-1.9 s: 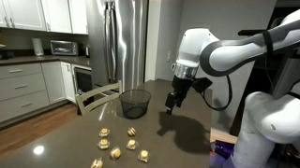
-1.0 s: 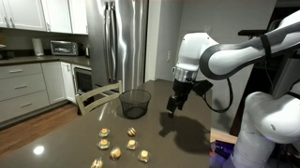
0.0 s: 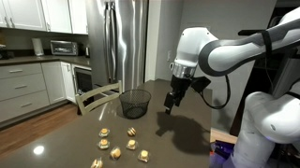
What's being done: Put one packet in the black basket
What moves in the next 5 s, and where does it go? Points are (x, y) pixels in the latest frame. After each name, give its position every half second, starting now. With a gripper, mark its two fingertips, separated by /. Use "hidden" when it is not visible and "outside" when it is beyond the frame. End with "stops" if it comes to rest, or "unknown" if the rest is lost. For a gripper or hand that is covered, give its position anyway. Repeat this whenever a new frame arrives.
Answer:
gripper: (177, 106)/(168, 113) (172, 107)/(165, 117) (163, 111)/(159, 123) (158, 115)/(155, 129) (156, 124)/(154, 140) (149, 134)/(147, 154) (145, 137)/(142, 157) (146, 136)/(142, 155) (146, 136)/(142, 155) (146, 139)/(143, 158) (147, 145)/(144, 163)

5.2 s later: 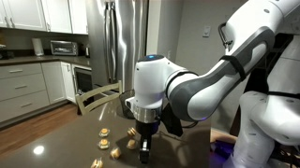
clear-wrapped yellow snack packet: (144, 156) (143, 155) (143, 154) (141, 147) (140, 136) (142, 124) (142, 115) (141, 107) (140, 102) (140, 97) (139, 93)
gripper: (146, 147)/(144, 162) (145, 151)/(144, 158) (144, 152)/(143, 157) (142, 149)/(142, 153) (142, 137)/(141, 140) (143, 123)/(143, 126) (144, 114)/(143, 117) (143, 106)/(142, 109) (144, 100)/(143, 102) (145, 95)/(144, 97) (141, 93)/(140, 95)

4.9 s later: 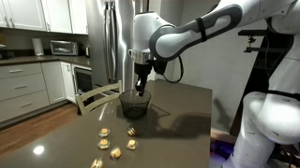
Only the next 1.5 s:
clear-wrapped yellow snack packet: (140, 93) (134, 95) (126, 110) (127, 110)
gripper: (142, 93)/(141, 95) (138, 92)/(137, 93) (139, 88)/(135, 93) (139, 84)/(133, 91)

